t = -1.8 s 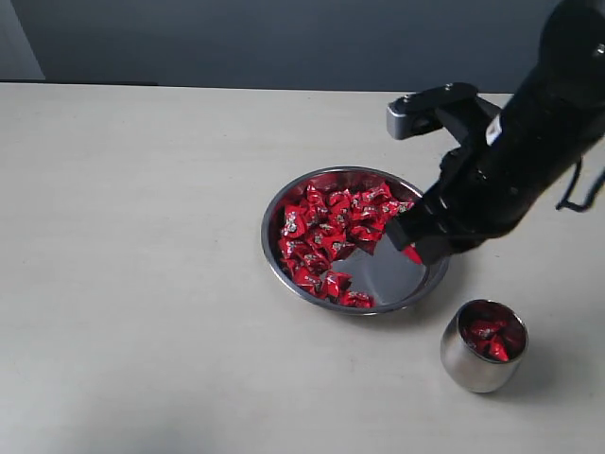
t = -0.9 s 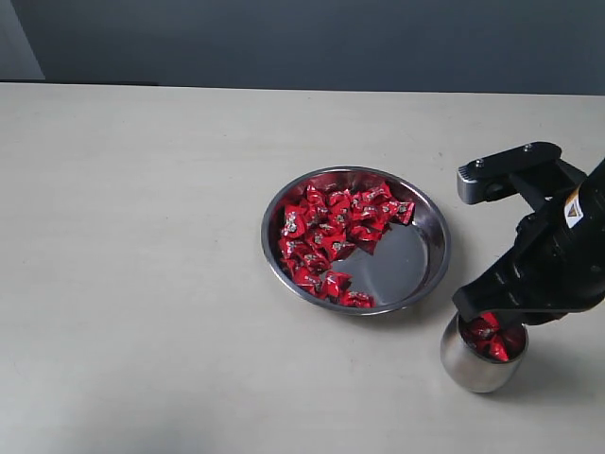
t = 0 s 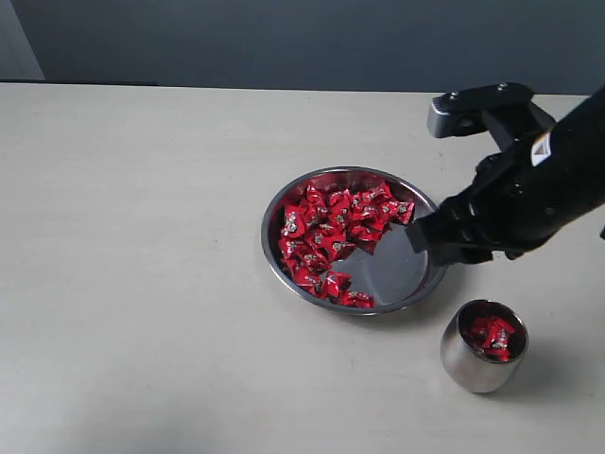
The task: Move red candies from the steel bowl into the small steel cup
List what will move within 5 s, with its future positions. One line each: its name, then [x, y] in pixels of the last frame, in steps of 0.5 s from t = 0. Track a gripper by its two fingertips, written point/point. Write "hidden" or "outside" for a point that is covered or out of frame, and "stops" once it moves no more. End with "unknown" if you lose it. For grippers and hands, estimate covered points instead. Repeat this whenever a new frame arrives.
red wrapped candy: [336, 284] [336, 284] hidden hidden [329, 275] [344, 255] [401, 241] [452, 291] [480, 330] stops
robot's right gripper: [424, 258]/[459, 249] [360, 232]/[389, 225] [326, 270]/[352, 262] [320, 293]/[346, 284] [330, 285]/[332, 284] [353, 273]/[353, 273] [402, 239]/[403, 239] [484, 314]/[485, 314] [490, 336]/[512, 326] [380, 227]/[404, 220] [333, 247]/[354, 237]

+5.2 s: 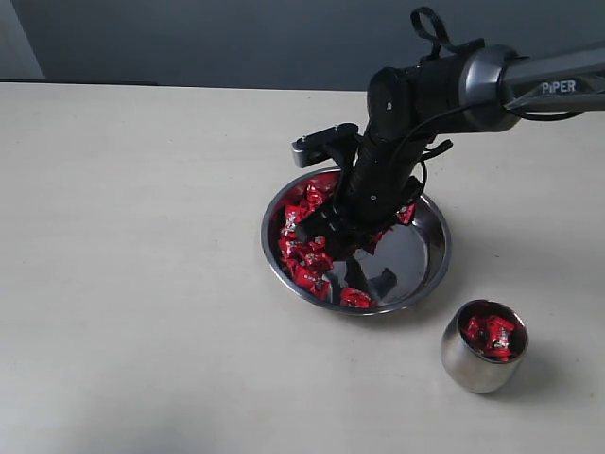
red wrapped candy: [498, 332] [498, 332] [498, 332] [498, 332] [498, 332] [498, 332] [498, 336] [498, 344] stops
red wrapped candy: hidden hidden hidden hidden [344, 219] hidden hidden hidden hidden [496, 327] [496, 327]
robot's right gripper: [326, 256]/[353, 245] [325, 262]/[350, 251] [327, 264]/[349, 255] [336, 268]/[348, 263] [341, 237]/[354, 232] [405, 274]/[420, 267] [462, 320]/[479, 313] [482, 341]/[501, 334] [473, 334]/[500, 323] [365, 244]/[388, 236] [349, 254]/[373, 243]

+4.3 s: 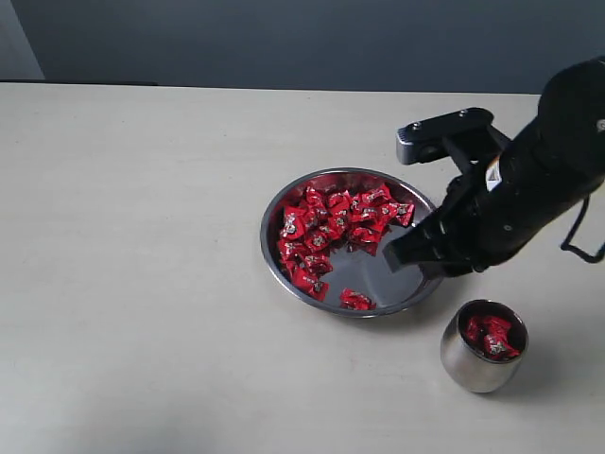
red wrapped candy: [364, 241] [364, 241] [364, 241] [364, 241] [361, 243] [359, 244] [357, 245] [360, 239] [362, 233] [364, 228] hidden
robot's right gripper: [416, 273]/[442, 265] [351, 244]/[371, 235] [344, 252]/[374, 237] [347, 258]/[376, 243] [347, 255]/[376, 241] [357, 251]/[367, 246] [362, 249]/[363, 249] [365, 242]/[365, 242] [371, 245]/[371, 245] [363, 221]/[363, 221] [402, 244]/[403, 244]

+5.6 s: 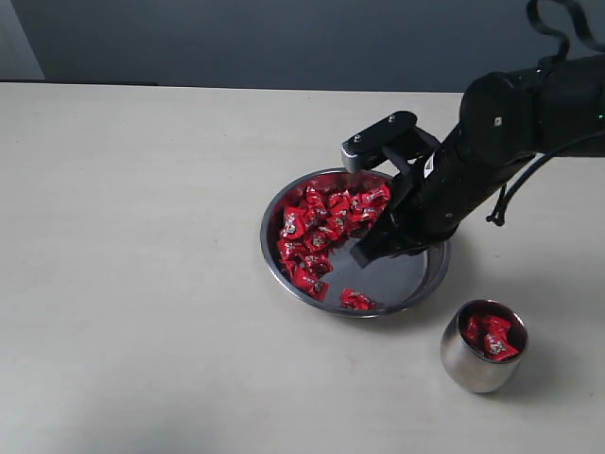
red wrapped candy: hidden [378, 273] [378, 271] [381, 271] [382, 264] [383, 259] hidden hidden [486, 327] [490, 323] [490, 323]
robot's right gripper: [384, 249]/[386, 247] [368, 251]/[385, 241] [361, 271]/[387, 256] [363, 282]/[384, 270] [364, 272]/[377, 265] [371, 238]/[385, 231] [441, 250]/[459, 242] [481, 330]/[500, 322] [477, 328]/[507, 316] [413, 237]/[440, 229] [373, 259]/[396, 249]

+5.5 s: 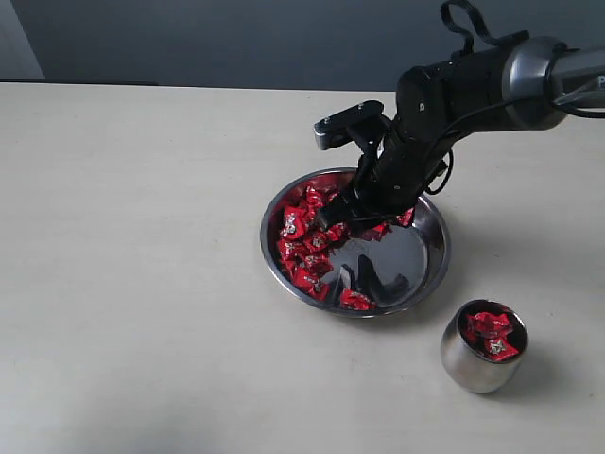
red wrapped candy: hidden hidden [365, 217] [372, 225] [373, 228] [373, 229] hidden hidden [428, 250] [464, 301] [484, 324]
robot's right gripper: [350, 230]/[370, 221] [380, 221]/[401, 211] [359, 210]/[380, 203] [367, 219]/[376, 216] [360, 230]/[385, 221] [347, 229]/[373, 220] [346, 238]/[370, 231] [352, 227]/[366, 223] [403, 235]/[420, 230] [471, 311]/[491, 305] [493, 323]/[514, 318]

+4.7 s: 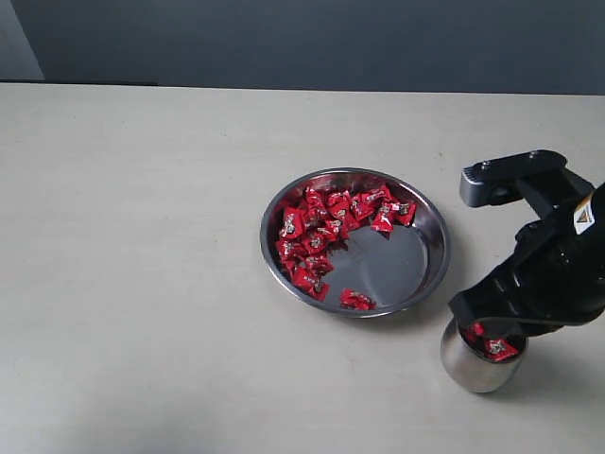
red wrapped candy: [481, 327] [484, 323] [482, 329] [487, 338] [489, 342] stops
robot's right gripper: [480, 330]/[500, 324] [489, 327]/[509, 322] [480, 332]/[507, 325] [487, 343]/[514, 336] [491, 347]/[518, 340] [499, 359]/[527, 351] [502, 356]/[530, 348] [472, 259]/[493, 255] [462, 184]/[462, 184] [437, 138]/[437, 138] [354, 181]/[387, 174]

